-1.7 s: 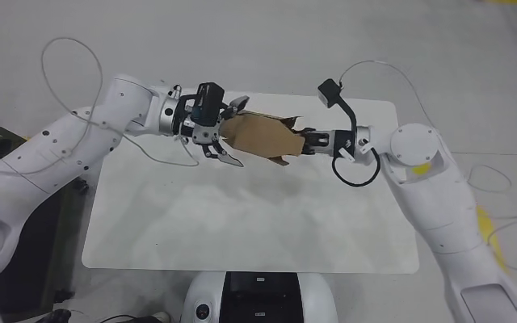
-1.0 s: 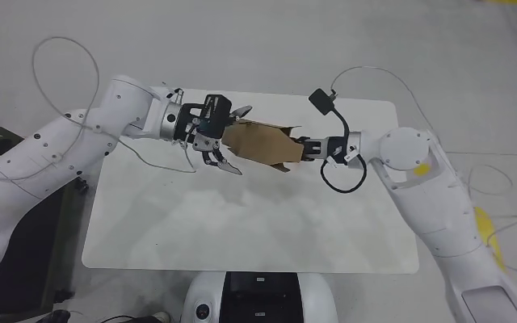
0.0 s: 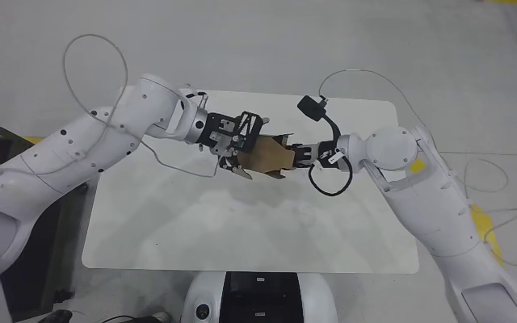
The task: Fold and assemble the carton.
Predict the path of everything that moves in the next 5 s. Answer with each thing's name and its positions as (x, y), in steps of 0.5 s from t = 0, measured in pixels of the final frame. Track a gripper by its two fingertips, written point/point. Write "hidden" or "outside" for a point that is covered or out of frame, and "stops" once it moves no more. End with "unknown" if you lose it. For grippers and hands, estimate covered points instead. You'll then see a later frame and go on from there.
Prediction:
brown cardboard carton: (258, 153) (259, 153) (259, 152) (251, 141) (249, 135) (250, 134) (254, 135) (256, 139) (249, 154) (271, 168) (278, 171)
robot's left gripper: (269, 125)/(248, 181) (269, 130)/(252, 178) (268, 135)/(255, 175) (257, 122)/(248, 163) (253, 116)/(245, 160) (253, 116)/(245, 161) (259, 118)/(250, 163) (260, 119)/(251, 164) (258, 113)/(245, 173) (244, 103)/(238, 160) (251, 124)/(242, 177)
robot's right gripper: (268, 157)/(276, 158) (268, 157)/(275, 158) (264, 157)/(276, 159) (266, 143)/(293, 154) (282, 127)/(289, 148) (272, 135)/(280, 150) (266, 140)/(276, 151) (265, 140)/(273, 148) (267, 136)/(275, 143) (269, 141)/(277, 147) (284, 137)/(293, 147)

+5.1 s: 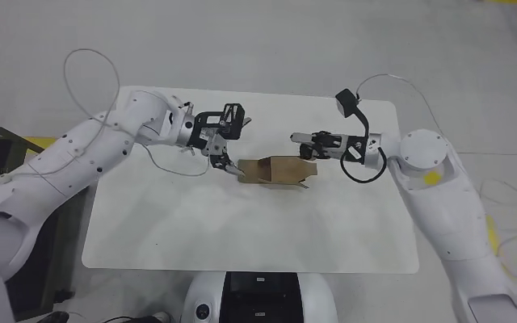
robot's left gripper: (252, 126)/(242, 178) (272, 136)/(261, 185) (288, 144)/(277, 189) (290, 142)/(281, 187) (289, 156)/(281, 199) (284, 154)/(281, 195) (288, 146)/(286, 188) (287, 151)/(283, 193) (283, 151)/(276, 192) (283, 151)/(276, 192) (283, 157)/(278, 186)
robot's right gripper: (290, 136)/(300, 148) (335, 135)/(341, 154) (344, 140)/(350, 159) (343, 140)/(349, 159) (362, 139)/(365, 159) (366, 139)/(368, 160) (363, 141)/(367, 161) (362, 142)/(366, 162) (361, 142)/(365, 163) (359, 142)/(364, 163) (354, 142)/(360, 162)

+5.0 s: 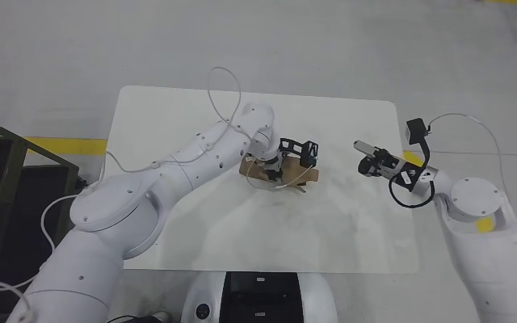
brown cardboard carton: (279, 170) (281, 161) (278, 160) (273, 162) (271, 162) (271, 162) (271, 162) (271, 162) (271, 162) (272, 164) (272, 167)
robot's left gripper: (283, 157)/(278, 186) (284, 153)/(281, 176) (273, 143)/(267, 182) (264, 118)/(272, 160) (253, 150)/(257, 178) (256, 156)/(258, 179) (251, 148)/(237, 142) (258, 160)/(256, 150) (264, 158)/(267, 150) (264, 160)/(272, 155) (265, 168)/(274, 163)
robot's right gripper: (354, 142)/(360, 162) (349, 143)/(355, 162) (342, 142)/(349, 162) (338, 143)/(345, 163) (330, 143)/(337, 164) (322, 143)/(329, 164) (320, 145)/(328, 165) (323, 143)/(330, 164) (326, 142)/(332, 163) stops

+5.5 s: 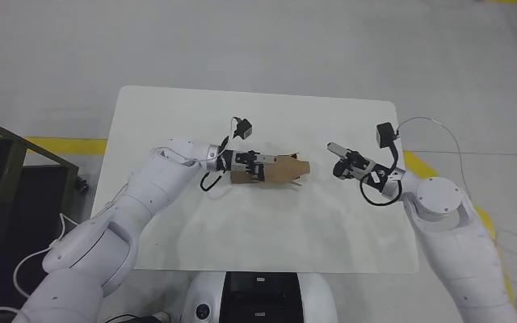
brown cardboard carton: (272, 170) (272, 171) (273, 171) (273, 170) (266, 160) (259, 151) (256, 147) (258, 152) (260, 157) (263, 158) (266, 159)
robot's left gripper: (269, 170)/(274, 159) (267, 174)/(271, 159) (274, 174)/(275, 157) (275, 170)/(277, 156) (279, 164)/(279, 164) (273, 142)/(273, 142) (245, 147)/(245, 146) (250, 146)/(250, 145) (256, 148)/(256, 148) (260, 150)/(260, 149) (265, 151)/(265, 150)
robot's right gripper: (328, 144)/(334, 165) (322, 144)/(330, 165) (318, 144)/(326, 166) (319, 144)/(326, 166) (318, 143)/(326, 165) (318, 142)/(323, 165) (313, 145)/(308, 171) (296, 156)/(290, 176) (285, 161)/(280, 178) (275, 164)/(272, 176) (270, 163)/(269, 173)

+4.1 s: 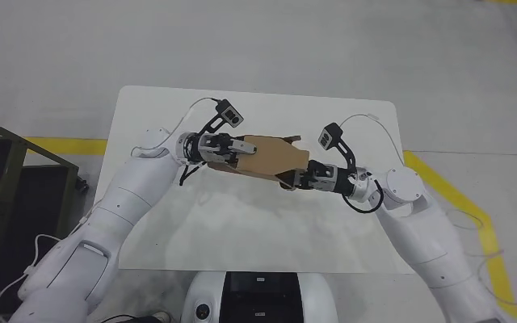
brown cardboard carton: (260, 158) (263, 159) (267, 159) (270, 159) (269, 157) (268, 154) (260, 146) (252, 137) (245, 131) (249, 135) (253, 140)
robot's left gripper: (257, 148)/(256, 148) (261, 151)/(261, 150) (265, 149)/(265, 149) (264, 147)/(264, 147) (264, 150)/(264, 150) (261, 148)/(261, 147) (233, 130)/(232, 130) (226, 119)/(225, 119) (232, 123)/(232, 122) (241, 128)/(241, 128) (244, 130)/(244, 129)
robot's right gripper: (283, 161)/(279, 177) (274, 164)/(271, 176) (268, 166)/(268, 172) (268, 162)/(269, 167) (267, 164)/(269, 169) (273, 155)/(280, 171) (303, 131)/(298, 150) (305, 136)/(294, 145) (282, 143)/(278, 154) (273, 147)/(271, 157) (267, 151)/(268, 157)

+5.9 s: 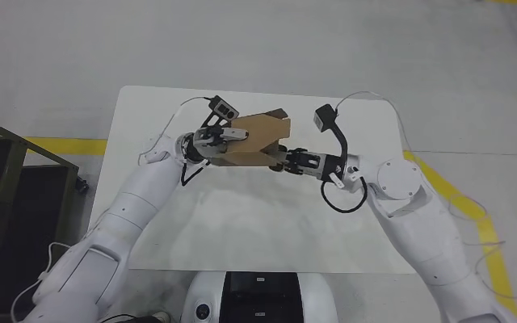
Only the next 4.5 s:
brown cardboard carton: (250, 140) (252, 141) (252, 143) (242, 135) (240, 127) (242, 125) (244, 127) (246, 129) (246, 127) (246, 123)
robot's left gripper: (248, 133)/(248, 132) (248, 136)/(248, 136) (246, 137)/(246, 137) (238, 126)/(238, 126) (238, 117)/(237, 117) (248, 120)/(247, 120) (243, 119)/(242, 119) (247, 124)/(247, 123) (250, 117)/(250, 117) (251, 117)/(250, 116)
robot's right gripper: (265, 155)/(265, 155) (265, 156)/(265, 156) (264, 157)/(265, 157) (276, 139)/(287, 147) (279, 159)/(288, 157) (277, 145)/(276, 169) (286, 162)/(283, 149) (266, 179)/(293, 132) (250, 197)/(286, 142) (249, 197)/(286, 140)

